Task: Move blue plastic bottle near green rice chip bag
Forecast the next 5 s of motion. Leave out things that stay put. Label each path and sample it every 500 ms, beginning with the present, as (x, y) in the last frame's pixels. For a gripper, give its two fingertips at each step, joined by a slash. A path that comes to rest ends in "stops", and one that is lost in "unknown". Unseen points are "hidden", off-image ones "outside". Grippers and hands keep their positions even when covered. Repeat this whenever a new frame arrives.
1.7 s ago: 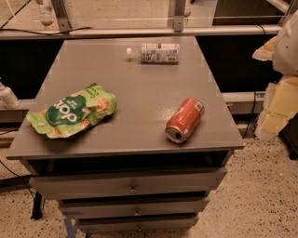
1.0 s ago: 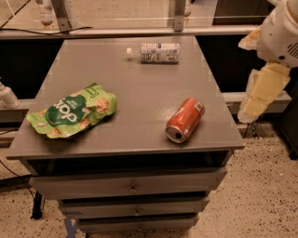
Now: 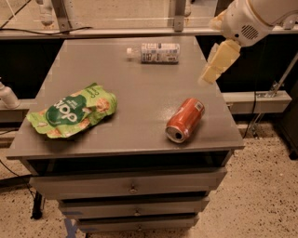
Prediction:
clear plastic bottle with white cap: (155, 53) (155, 53) (155, 53) (155, 53) (155, 53) (155, 53) (154, 53) (153, 52) (151, 51) (151, 51) (148, 40)
robot gripper with yellow fingers: (202, 85)/(202, 76) (191, 79)/(192, 70) (175, 67)/(177, 58) (163, 57)/(166, 48) (155, 55)/(158, 46) (151, 59)/(154, 48) (152, 63)/(155, 50) (155, 64)/(157, 51) (156, 62)/(159, 53) (156, 62)/(159, 53) (156, 52)/(159, 42)

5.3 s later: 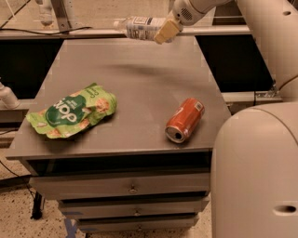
clear plastic bottle with white cap: (145, 29) (143, 35) (141, 41) (135, 54) (129, 66) (124, 76) (122, 84) (125, 86) (128, 85) stops
robot gripper with yellow fingers: (156, 42)/(158, 32) (154, 47)/(156, 38) (151, 53)/(154, 43) (145, 66)/(147, 56) (137, 78)/(140, 68) (132, 88)/(135, 78) (130, 96)/(133, 86) (134, 98)/(136, 88) (138, 98)/(141, 87) (135, 102)/(141, 83) (136, 101)/(142, 79)

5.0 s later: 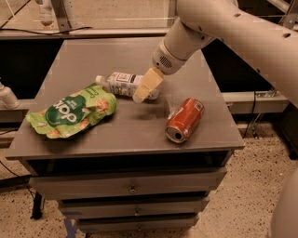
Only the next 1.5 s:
robot gripper with yellow fingers: (136, 101)/(142, 79) (148, 79)/(152, 62) (159, 57)/(160, 45) (164, 45)/(166, 35)

